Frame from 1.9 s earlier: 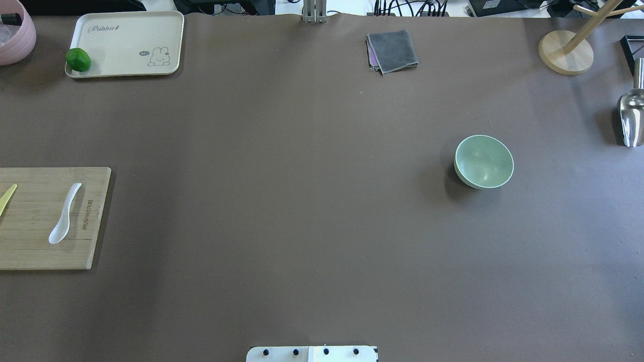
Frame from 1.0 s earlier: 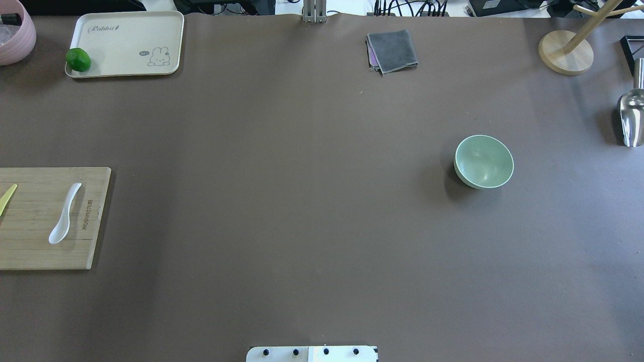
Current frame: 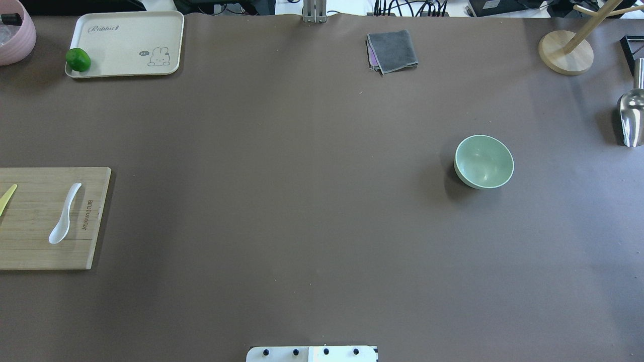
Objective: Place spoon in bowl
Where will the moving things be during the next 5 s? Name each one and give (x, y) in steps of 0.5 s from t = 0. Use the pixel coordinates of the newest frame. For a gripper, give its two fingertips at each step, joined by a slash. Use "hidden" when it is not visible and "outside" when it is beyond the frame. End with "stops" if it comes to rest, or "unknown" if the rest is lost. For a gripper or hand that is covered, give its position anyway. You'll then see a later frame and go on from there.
white ceramic spoon: (64, 215) (64, 215) (64, 215) (64, 215) (64, 215) (64, 215) (64, 215) (64, 214) (85, 203) (134, 187) (166, 181)
robot's left gripper: outside outside outside/(9, 146) (39, 182)/(70, 187) (47, 201)/(76, 207) (63, 199)/(81, 203) (68, 199)/(80, 201) (70, 200)/(77, 201) (87, 191)/(93, 192) (165, 166)/(170, 166) (205, 164)/(211, 164)
robot's right gripper: outside outside outside (615, 159)/outside (610, 162)/outside (610, 161)/outside (610, 161)/outside (610, 161)/outside (611, 162)/outside (611, 162)/outside (596, 154)/(633, 163)

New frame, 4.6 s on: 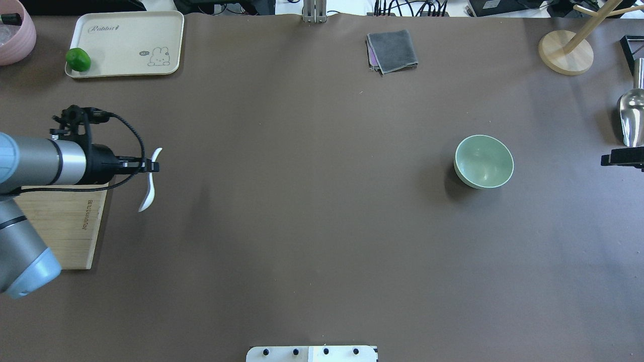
white ceramic spoon: (150, 182) (172, 180) (195, 178) (198, 178) (196, 177) (198, 177) (204, 175) (228, 177) (260, 182) (305, 209) (304, 201)
light green bowl: (484, 162) (484, 162) (484, 162) (484, 162) (477, 160) (440, 162) (359, 178) (320, 189) (300, 198) stops
robot's left gripper: (187, 165)/(192, 165) (205, 164)/(211, 164) (203, 164)/(209, 163) (201, 163)/(207, 163) (199, 162)/(204, 162) (198, 162)/(204, 162) (206, 161)/(212, 161) (215, 158)/(221, 157) (261, 167)/(266, 166) (303, 195)/(309, 193) (300, 181)/(306, 180)
robot's right gripper: (610, 162)/outside (578, 149)/(615, 160) (513, 150)/(547, 160) (502, 164)/(533, 172) (493, 167)/(508, 173) (464, 160)/(466, 160) (386, 180)/(388, 181) (330, 206)/(333, 207) (320, 171)/(346, 185) (369, 150)/(409, 163) (379, 147)/(419, 159)

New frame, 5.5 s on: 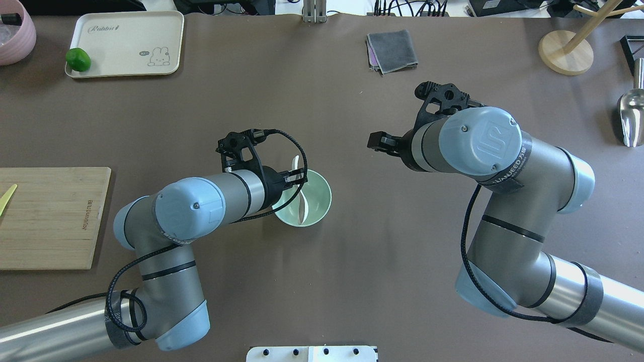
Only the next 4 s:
robot's left gripper: (298, 177)/(304, 176) (284, 170)/(310, 164) (232, 149)/(268, 146) (77, 129)/(110, 137) outside outside outside outside outside
robot's right gripper: (380, 146)/(420, 158) (386, 140)/(426, 152) (451, 129)/(494, 131) (604, 141)/outside outside outside outside outside outside

